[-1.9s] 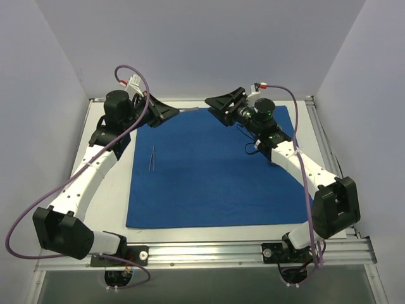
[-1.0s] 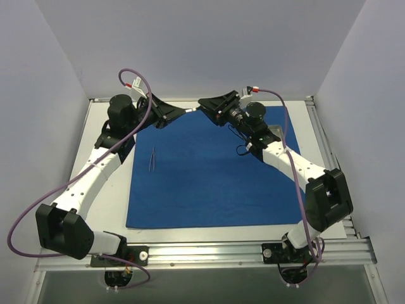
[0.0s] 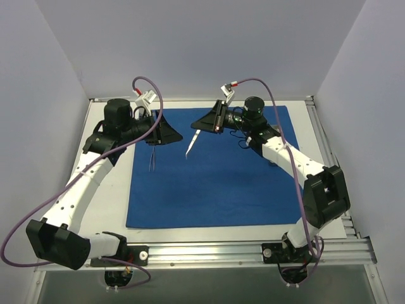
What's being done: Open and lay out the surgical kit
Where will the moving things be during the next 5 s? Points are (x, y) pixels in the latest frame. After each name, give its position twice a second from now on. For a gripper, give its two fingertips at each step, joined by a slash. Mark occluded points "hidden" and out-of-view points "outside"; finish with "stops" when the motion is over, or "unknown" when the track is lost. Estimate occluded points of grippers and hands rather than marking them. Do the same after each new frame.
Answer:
curved-tip steel tweezers: (192, 143) (194, 144) (193, 147) (192, 149) (190, 148) (179, 150) (164, 155) (158, 156) stops
left gripper: (183, 137)/(182, 139) (192, 143)/(191, 146) (191, 139)/(190, 142) (192, 139)/(192, 142) (193, 143)/(193, 145) (181, 145)/(181, 147) (163, 151)/(165, 151) (157, 151)/(159, 151) (156, 153)/(158, 153) (156, 156)/(158, 156) (157, 157)/(159, 157)
right gripper: (191, 125)/(192, 127) (190, 125)/(191, 127) (189, 128)/(190, 130) (188, 130)/(188, 132) (186, 129)/(187, 131) (202, 127)/(210, 130) (234, 128)/(254, 130) (241, 126)/(260, 128) stops

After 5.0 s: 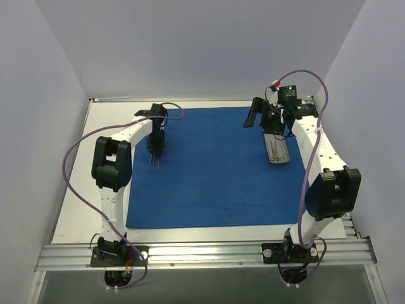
left gripper: (157, 157)/(159, 157) (156, 157)/(159, 157) (149, 151)/(163, 151) (146, 135)/(164, 134) (147, 137)/(165, 137) (147, 137)/(166, 137) (148, 138)/(167, 138) (149, 139)/(168, 139) (150, 139)/(168, 139) (158, 138)/(176, 138) (158, 138)/(177, 137)
right gripper: (244, 127)/(263, 129) (244, 128)/(263, 130) (251, 130)/(268, 132) (267, 140)/(278, 144) (266, 142)/(275, 145) (268, 145)/(273, 146) (273, 142)/(278, 143) (272, 146)/(277, 147) (272, 146)/(277, 147) (276, 131)/(282, 133) (272, 139)/(279, 141)

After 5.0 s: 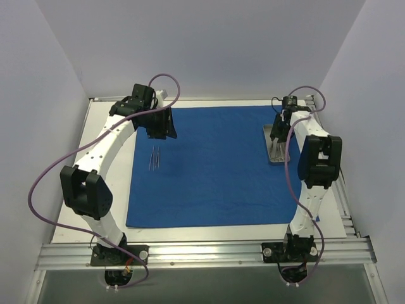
straight steel tweezers: (273, 148) (273, 149) (273, 140) (252, 133) (222, 134) (210, 131) (207, 128) (200, 146) (208, 166) stops
left gripper: (158, 138)/(177, 137) (159, 139)/(177, 138) (165, 139)/(183, 137) (181, 137)/(196, 136) (196, 138)/(208, 138) (202, 140)/(210, 140) (203, 141)/(205, 141) (192, 161)/(193, 160) (197, 181)/(199, 179) stops
right gripper: (271, 139)/(278, 141) (272, 143)/(276, 144) (273, 134)/(275, 135) (252, 123)/(253, 124) (221, 122)/(222, 124) (210, 119)/(212, 124) (209, 116)/(213, 126) (215, 126)/(217, 129) (208, 152)/(211, 154) (209, 163)/(211, 165) (210, 164)/(212, 165)

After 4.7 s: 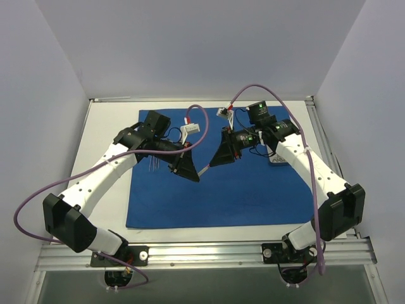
straight steel tweezers: (207, 168) (206, 165) (201, 154) (199, 148) (200, 148) hidden hidden hidden (204, 144) (195, 157) (187, 169)
left gripper: (197, 182)/(199, 181) (197, 180)/(199, 179) (195, 170)/(197, 169) (196, 162)/(197, 160) (197, 160)/(198, 158) (197, 161)/(198, 159) (194, 158)/(197, 148) (194, 146)/(198, 125) (194, 140)/(198, 123) (181, 144)/(191, 136) (171, 150)/(184, 150)
right gripper: (209, 165)/(211, 167) (210, 163)/(213, 164) (220, 156)/(229, 162) (215, 158)/(230, 169) (203, 164)/(221, 176) (197, 166)/(210, 173) (198, 161)/(202, 166) (202, 155)/(205, 159) (211, 149)/(213, 151) (218, 145)/(220, 148) (227, 140)/(229, 142)

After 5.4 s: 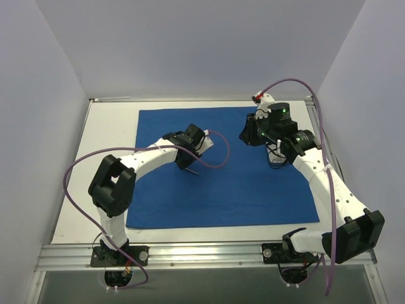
straight steel tweezers: (187, 169) (187, 169) (187, 169) (187, 169) (188, 169) (188, 168) hidden hidden (155, 151) (155, 161) (156, 163)
left gripper: (180, 168)/(186, 164) (184, 169)/(189, 165) (186, 173)/(191, 166) (187, 173)/(191, 168) (188, 171)/(190, 168) (188, 166)/(190, 165) (187, 155)/(189, 154) (175, 146)/(177, 146) (155, 148)/(157, 148) (154, 160)/(156, 160) (155, 162)/(157, 162)

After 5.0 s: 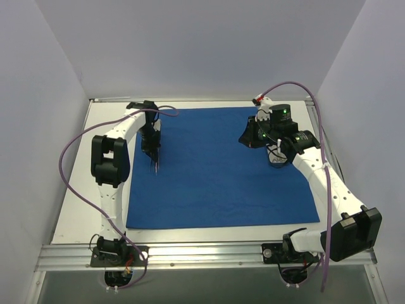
left gripper: (155, 162)/(157, 162) (155, 162)/(157, 162) (155, 163)/(157, 163) (155, 165)/(157, 165) (155, 165)/(157, 165) (155, 165)/(157, 165) (154, 165)/(158, 165) (154, 166)/(158, 166) (154, 166)/(158, 166) (151, 157)/(159, 157) (145, 138)/(162, 139)
right gripper: (239, 140)/(240, 142) (239, 140)/(240, 142) (239, 140)/(240, 142) (239, 141)/(240, 143) (238, 141)/(240, 143) (238, 141)/(240, 143) (238, 141)/(240, 143) (238, 141)/(240, 143) (237, 141)/(239, 143) (238, 140)/(244, 143) (240, 138)/(254, 142)

